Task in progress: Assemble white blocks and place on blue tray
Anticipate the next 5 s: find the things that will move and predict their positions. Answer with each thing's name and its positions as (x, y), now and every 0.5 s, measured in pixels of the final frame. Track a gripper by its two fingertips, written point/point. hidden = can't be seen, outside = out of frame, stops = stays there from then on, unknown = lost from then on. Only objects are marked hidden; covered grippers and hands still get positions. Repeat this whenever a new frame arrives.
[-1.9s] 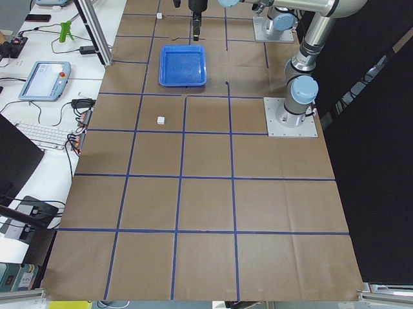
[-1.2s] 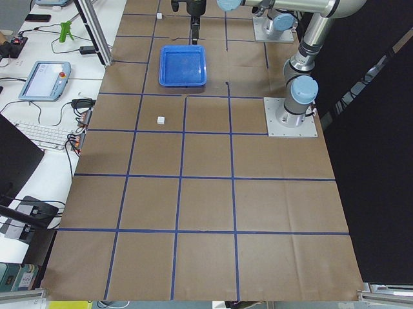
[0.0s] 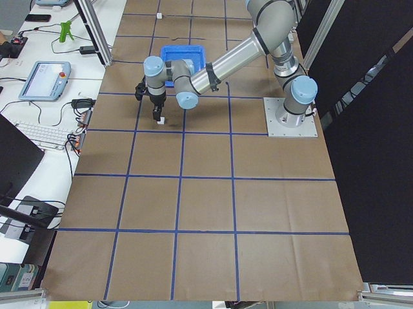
small white block: (161, 120) (161, 120) (159, 111) (158, 101) (168, 85) (180, 67) (183, 65) stops
small white block: (159, 15) (159, 15) (159, 15) (159, 15) (159, 15) (159, 15) (160, 15) (161, 15) (160, 14) (162, 9) (167, 3)
robot's left gripper: (159, 120)/(162, 107) (159, 126)/(162, 113) (158, 123)/(159, 118) (154, 104)/(157, 100) (164, 72)/(169, 70) (178, 63)/(183, 63) (182, 65)/(187, 66) (181, 67)/(189, 67) (178, 56)/(193, 55) (189, 41)/(206, 37) (202, 36)/(217, 28)
robot's right gripper: outside outside outside outside outside (167, 10)/(154, 10) (169, 15)/(157, 15) (167, 17)/(159, 17) (164, 16)/(159, 16) (164, 7)/(159, 7) (171, 3)/(166, 4)

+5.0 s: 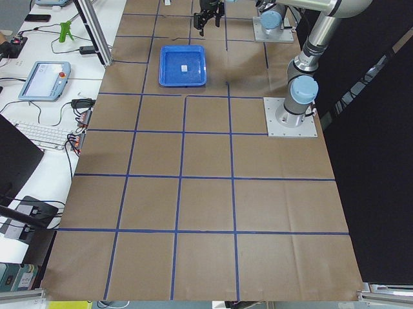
small white block: (167, 3) (173, 19) (179, 35) (183, 49) (184, 60) (184, 62) (185, 64) stops
robot's left gripper: (202, 36)/(216, 28) (197, 40)/(201, 28) (190, 41)/(191, 28) stops
robot's right gripper: (172, 4)/(166, 4) (180, 13)/(175, 14) (184, 35)/(179, 35) (187, 53)/(182, 52) (188, 61)/(182, 61) (188, 64)/(182, 64) stops

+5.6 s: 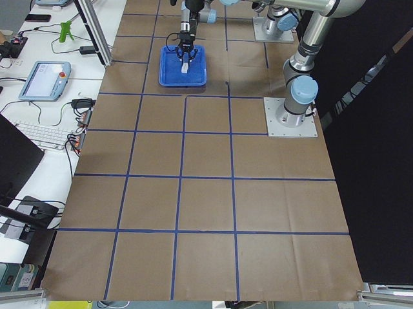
robot's right gripper: (189, 68)/(184, 67) (189, 67)/(183, 67) (189, 67)/(183, 67) (190, 67)/(182, 67) (189, 66)/(181, 66) (185, 56)/(171, 53) (182, 32)/(169, 30) (185, 10)/(175, 6) outside outside outside

